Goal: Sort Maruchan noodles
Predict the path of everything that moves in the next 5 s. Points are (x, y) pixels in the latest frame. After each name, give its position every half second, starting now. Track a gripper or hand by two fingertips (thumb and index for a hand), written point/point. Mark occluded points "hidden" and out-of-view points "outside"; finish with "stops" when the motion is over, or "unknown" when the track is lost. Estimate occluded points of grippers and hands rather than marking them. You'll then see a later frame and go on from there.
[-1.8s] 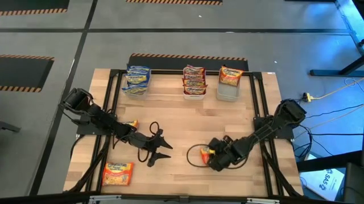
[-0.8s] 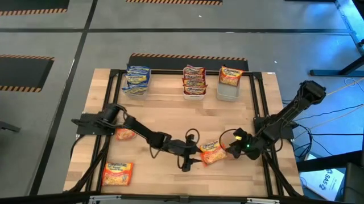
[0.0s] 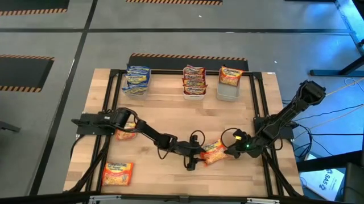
orange Maruchan noodle packet: (214, 152) (213, 152) (213, 152) (211, 152) (205, 149) (201, 144) (198, 139) (195, 137) (193, 138) stops
robot's left gripper: (205, 152)/(204, 160) (205, 152)/(204, 160) (205, 152)/(204, 160) (203, 155)/(202, 163) (190, 153)/(188, 161) (181, 144)/(180, 151) (185, 141)/(183, 149) (185, 137)/(185, 145) (186, 139)/(185, 146) (186, 141)/(184, 148) (185, 143)/(184, 147)
robot's right gripper: (224, 152)/(228, 148) (219, 153)/(224, 149) (216, 154)/(219, 150) (215, 153)/(216, 152) (210, 152)/(210, 151) (202, 143)/(202, 142) (198, 142)/(199, 141) (197, 144)/(197, 143) (194, 146)/(195, 145) (191, 144)/(191, 143) (191, 146)/(192, 143)

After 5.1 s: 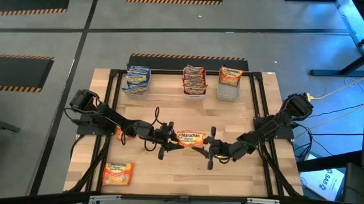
orange Maruchan noodle packet: (191, 140) (191, 143) (190, 144) (191, 142) (191, 140) (191, 139) (191, 138) (192, 134) (199, 126) (216, 104) (228, 88)
robot's left gripper: (185, 143)/(184, 147) (185, 144)/(184, 148) (185, 144)/(184, 147) (185, 141)/(184, 145) (185, 137)/(185, 141) (186, 136)/(185, 139) (185, 136)/(185, 139) (186, 135)/(185, 138) (184, 138)/(184, 142) (174, 139)/(173, 142) (170, 130)/(169, 134)
robot's right gripper: (191, 147)/(192, 142) (203, 151)/(204, 140) (199, 140)/(199, 132) (190, 136)/(192, 130) (189, 141)/(191, 135) (189, 141)/(191, 133) (191, 140)/(191, 137) (192, 136)/(192, 136) (203, 130)/(203, 129) (221, 104)/(221, 104) (230, 82)/(230, 82)

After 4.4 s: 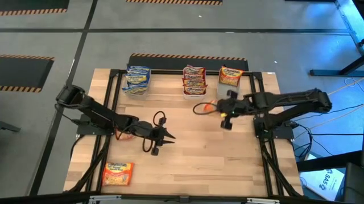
orange Maruchan noodle packet: (214, 108) (226, 91) (231, 80) (227, 80) (225, 79) (222, 76) (220, 76) (220, 79) stops
clear plastic container: (229, 87) (229, 87) (227, 87) (226, 87) (224, 87) (221, 87) stops
orange Maruchan noodle packet: (230, 76) (230, 76) (230, 75) (229, 75) (227, 75) (224, 75) stops
human hand: outside outside outside (258, 199)/(259, 194) (259, 200)/(261, 195) (265, 202)/(268, 197) (267, 202)/(270, 198) (264, 201)/(267, 196) (262, 199)/(264, 193) (259, 197)/(261, 192) outside
robot's left gripper: (175, 139)/(175, 143) (169, 132)/(169, 135) (170, 128)/(170, 131) stops
robot's right gripper: (217, 111)/(217, 111) (229, 84)/(229, 84) (228, 79)/(228, 79) (224, 81)/(224, 81) (225, 75)/(225, 75) (223, 77)/(223, 77) (221, 74)/(221, 74) (223, 80)/(223, 80) (221, 81)/(221, 81) (221, 78)/(222, 75) (225, 78)/(229, 72)

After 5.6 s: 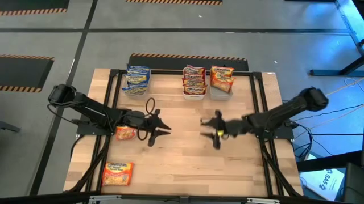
orange Maruchan noodle packet: (126, 130) (126, 130) (127, 131) (146, 140) (165, 148) (168, 150) (168, 150) (169, 150) stops
robot's left gripper: (172, 129)/(171, 133) (150, 138)/(150, 144) (123, 130)/(126, 135) (145, 139)/(146, 144) (166, 151)/(165, 157) (160, 153)/(160, 159) (154, 139)/(155, 144) (157, 140)/(159, 146) (163, 144)/(165, 149) (166, 146)/(167, 151) (167, 146)/(167, 150)
robot's right gripper: (200, 133)/(201, 126) (191, 159)/(191, 151) (185, 163)/(186, 155) (186, 161)/(187, 153) (184, 160)/(186, 152) (177, 153)/(179, 144) (177, 156)/(180, 146) (175, 159)/(178, 149) (176, 157)/(179, 147) stops

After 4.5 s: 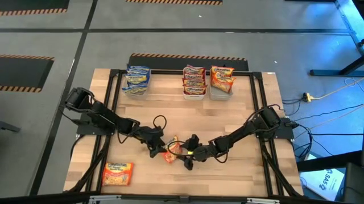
orange Maruchan noodle packet: (171, 150) (171, 150) (172, 153) (173, 157) (173, 158) (174, 158) (175, 158) (175, 158) (175, 159) (177, 155) (180, 147)
robot's left gripper: (166, 146)/(167, 151) (167, 146)/(167, 150) (166, 148)/(166, 152) (170, 152)/(168, 157) (172, 151)/(171, 156) (172, 150)/(171, 155) (161, 149)/(162, 154) (162, 154)/(163, 158) (166, 156)/(167, 160) (164, 151)/(165, 155) (165, 143)/(164, 148)
robot's right gripper: (176, 156)/(180, 146) (176, 156)/(180, 146) (180, 156)/(183, 145) (178, 151)/(182, 140) (179, 152)/(182, 141) (179, 151)/(181, 140) (186, 159)/(190, 149) (180, 162)/(186, 155) (177, 160)/(182, 154) (178, 156)/(180, 154) (184, 147)/(186, 144)

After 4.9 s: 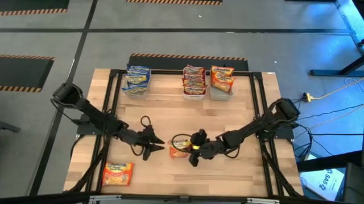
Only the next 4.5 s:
orange Maruchan noodle packet: (180, 148) (179, 143) (177, 142) (174, 139) (174, 138) (174, 140) (173, 143) stops
robot's left gripper: (165, 144)/(165, 148) (167, 141)/(166, 146) (170, 138)/(169, 146) (172, 135)/(171, 143) (172, 136)/(172, 141) (172, 136)/(171, 142) (171, 141)/(169, 147) stops
robot's right gripper: (183, 149)/(184, 145) (181, 144)/(183, 140) (179, 142)/(180, 138) (177, 139)/(178, 135) (176, 140)/(177, 136) (186, 147)/(188, 134) (179, 147)/(179, 134) (171, 147)/(173, 134) (173, 148)/(174, 137) (173, 145)/(173, 140)

